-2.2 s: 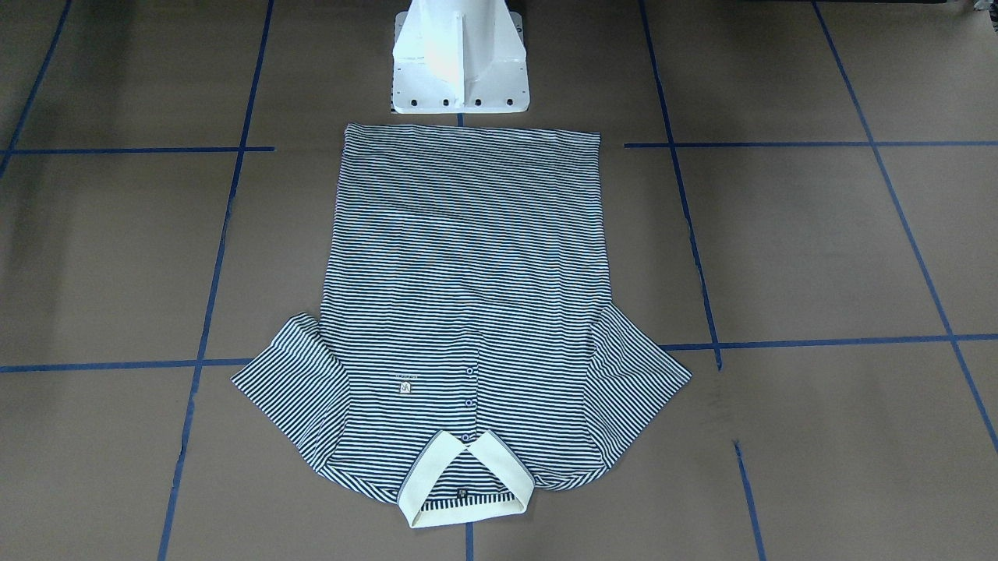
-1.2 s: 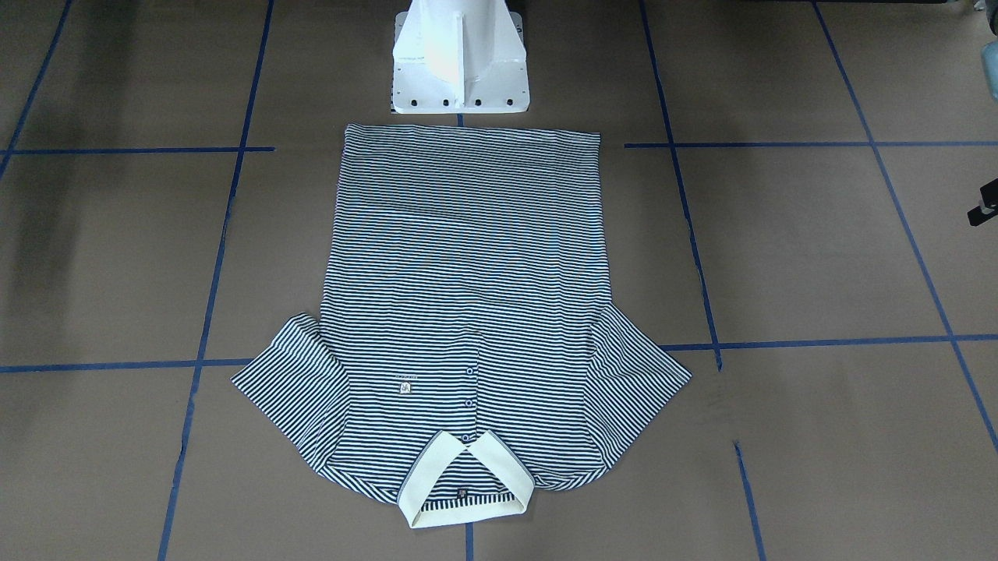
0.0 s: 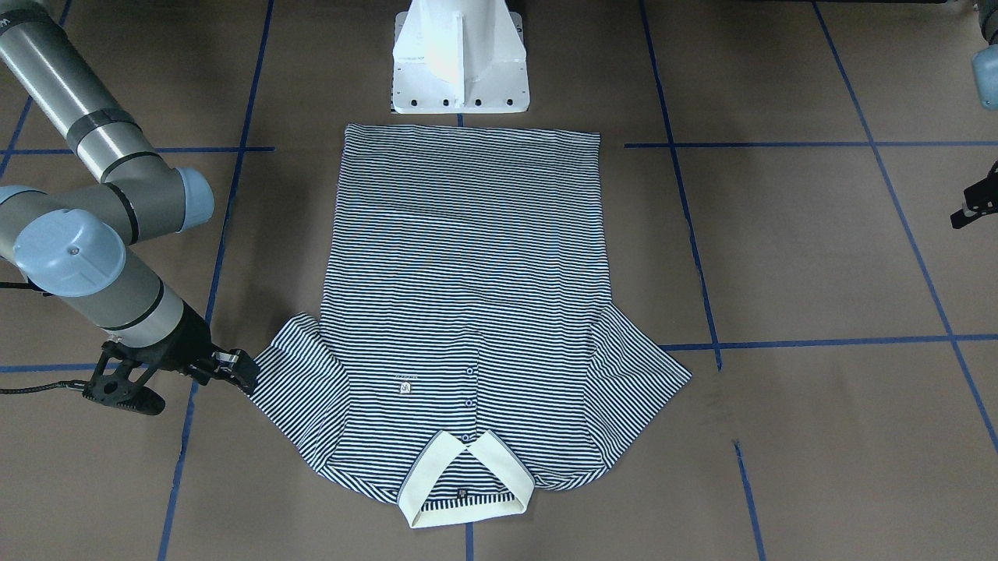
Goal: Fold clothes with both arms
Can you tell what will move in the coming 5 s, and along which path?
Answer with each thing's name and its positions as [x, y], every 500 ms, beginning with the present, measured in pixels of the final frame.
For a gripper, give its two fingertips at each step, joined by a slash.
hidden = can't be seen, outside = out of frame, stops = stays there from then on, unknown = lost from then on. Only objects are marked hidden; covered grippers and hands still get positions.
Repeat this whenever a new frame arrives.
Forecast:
robot's left gripper: outside/[955, 225] outside/[955, 224] outside/[957, 224] outside/[957, 223] outside/[955, 219] outside/[953, 217] [982, 232]/[931, 210] [905, 257]/[856, 234] [746, 316]/[696, 311] [711, 362]/[665, 362] [703, 375]/[666, 376]
robot's right gripper: [254, 390]/[212, 382] [254, 391]/[220, 384] [259, 386]/[230, 381] [254, 382]/[253, 382] [313, 382]/[313, 382] [393, 402]/[393, 402] [410, 415]/[387, 409] [424, 374]/[370, 366] [374, 300]/[322, 300] [364, 284]/[312, 285] [363, 284]/[311, 285]

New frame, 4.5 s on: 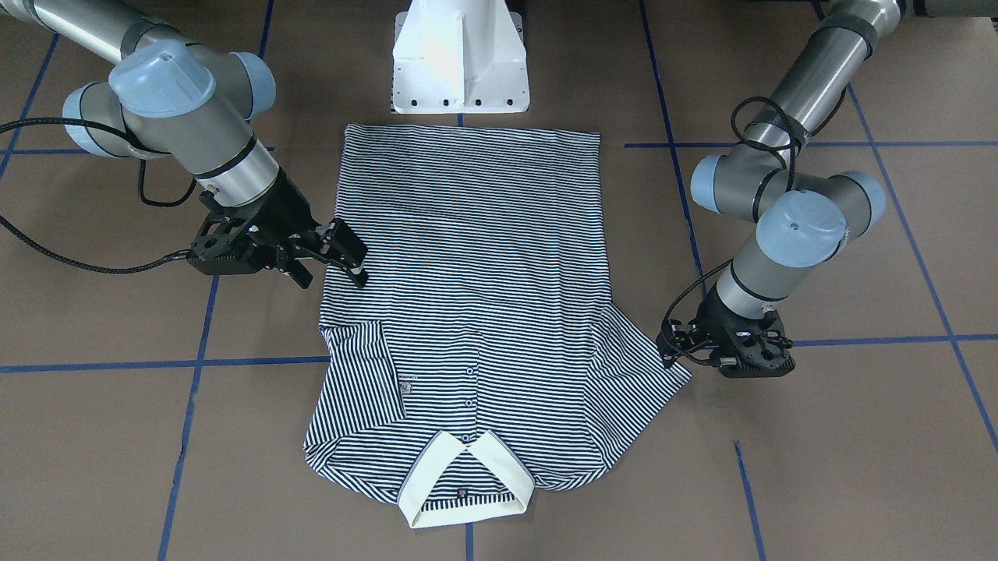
robot's left gripper: [711, 363]/[665, 363] [702, 375]/[666, 376] [676, 378]/[675, 378] [627, 371]/[626, 372] [551, 380]/[550, 380] [544, 381]/[536, 381] [571, 298]/[529, 295] [578, 255]/[539, 250] [583, 248]/[544, 245] [586, 249]/[548, 246] [590, 251]/[550, 248]
robot's right gripper: [364, 283]/[312, 285] [363, 284]/[311, 285] [361, 285]/[309, 286] [360, 284]/[309, 285] [361, 284]/[310, 286] [361, 286]/[310, 287] [384, 250]/[341, 244] [394, 170]/[356, 160] [379, 146]/[350, 132] [367, 139]/[341, 124] [362, 139]/[342, 128]

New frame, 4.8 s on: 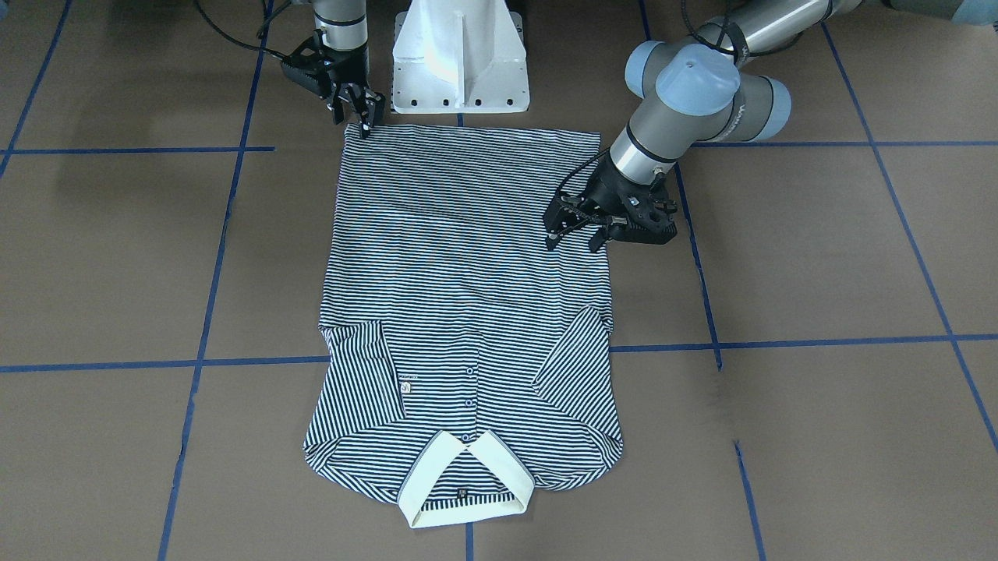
robot's left gripper: [588, 250]/[549, 247] [594, 250]/[554, 247] [611, 233]/[570, 231] [596, 172]/[559, 174] [611, 146]/[575, 152] [606, 135]/[574, 141] [599, 138]/[581, 141] [586, 134]/[585, 134] [569, 79]/[568, 79] [558, 85]/[557, 85] [577, 198]/[576, 198]
robot's right gripper: [365, 139]/[340, 125] [354, 135]/[350, 133] [356, 129]/[356, 129] [358, 124]/[358, 124] [356, 124]/[355, 124] [356, 124]/[355, 123] [356, 123]/[356, 123] [355, 122]/[355, 121] [331, 99]/[331, 99] [319, 112]/[318, 112] [320, 219]/[320, 219]

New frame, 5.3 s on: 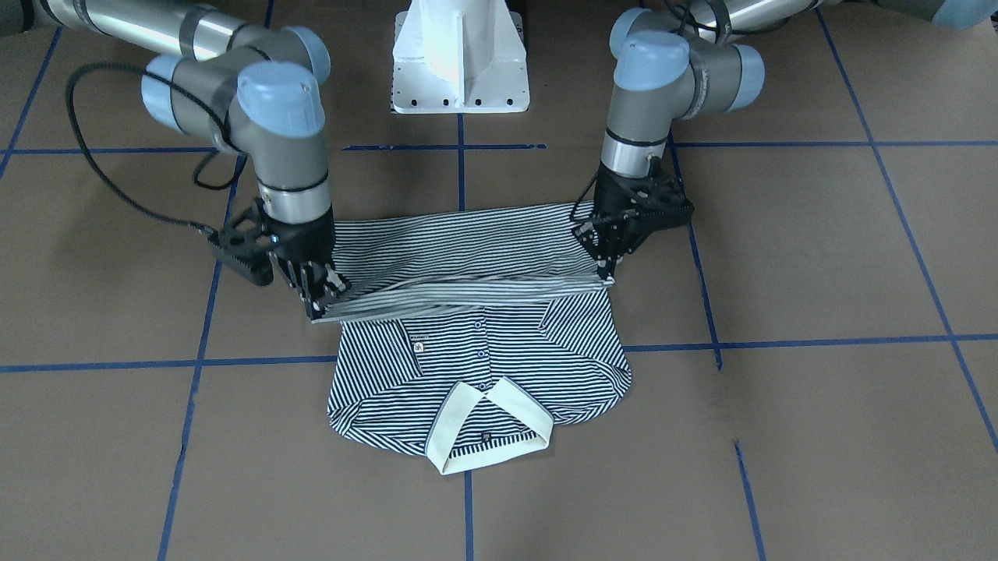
robot's left gripper: [606, 285]/[605, 285] [627, 356]/[625, 356] [628, 376]/[626, 377] [634, 376]/[618, 379] [646, 369]/[620, 373] [655, 363]/[629, 366] [658, 364]/[632, 368] [662, 367]/[637, 371] [667, 370]/[641, 374] stops
robot's right gripper: [318, 320]/[317, 320] [322, 413]/[321, 412] [323, 428]/[323, 428] [338, 438]/[318, 422] [339, 412]/[311, 392] [344, 314]/[312, 298] [345, 285]/[314, 270] [348, 281]/[319, 267] [344, 280]/[324, 270] [338, 276]/[332, 273] [341, 279]/[317, 267]

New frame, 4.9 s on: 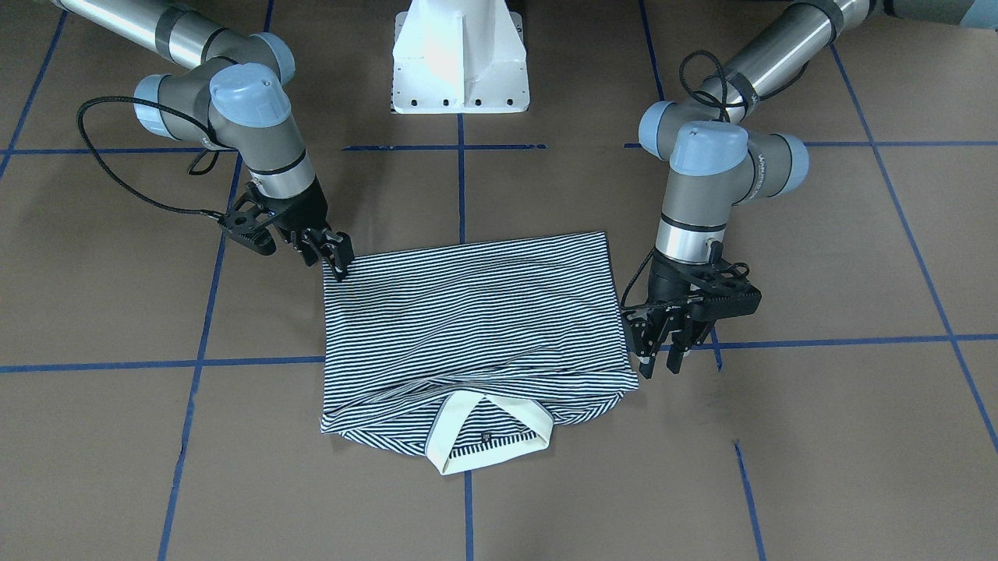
striped polo shirt: [472, 344] [472, 344] [472, 344] [472, 344] [451, 317] [400, 255] [381, 218] [370, 189] [368, 185] [368, 185] [378, 193]
robot's left gripper: [670, 372]/[645, 377] [671, 372]/[645, 377] [670, 372]/[645, 376] [671, 371]/[645, 376] [667, 367]/[641, 371] [640, 335]/[612, 336] [585, 259]/[558, 257] [551, 216]/[523, 215] [529, 189]/[504, 193] [539, 190]/[514, 196] [532, 179]/[509, 185]
robot's right gripper: [340, 279]/[319, 268] [340, 279]/[314, 266] [337, 278]/[318, 268] [331, 272]/[331, 271] [319, 244]/[319, 244] [298, 137]/[297, 137] [316, 46]/[306, 44] [315, 92]/[281, 81] [301, 175]/[260, 164] [306, 196]/[265, 186] [306, 198]/[264, 187]

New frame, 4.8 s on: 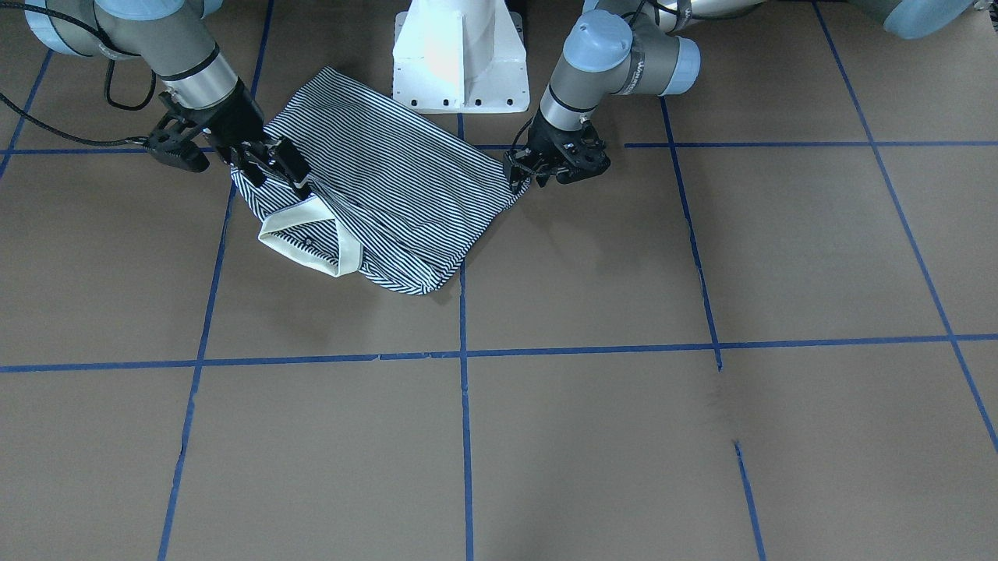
striped polo shirt: [368, 185] [392, 204] [417, 222] [450, 255] [501, 318] stops
robot's left gripper: [535, 182]/[511, 188] [522, 180]/[516, 182] [539, 201]/[538, 201] [582, 318]/[581, 318] [613, 437]/[611, 438] [651, 391]/[622, 392] [667, 370]/[639, 370] [663, 367]/[635, 367] stops
robot's right gripper: [306, 198]/[264, 187] [306, 199]/[265, 188] [301, 203]/[260, 192] [311, 205]/[272, 198] [317, 206]/[280, 201] [394, 245]/[352, 238] [464, 259]/[411, 255] [485, 274]/[431, 272] [477, 281]/[424, 278] [417, 270]/[364, 270] [409, 256]/[356, 257]

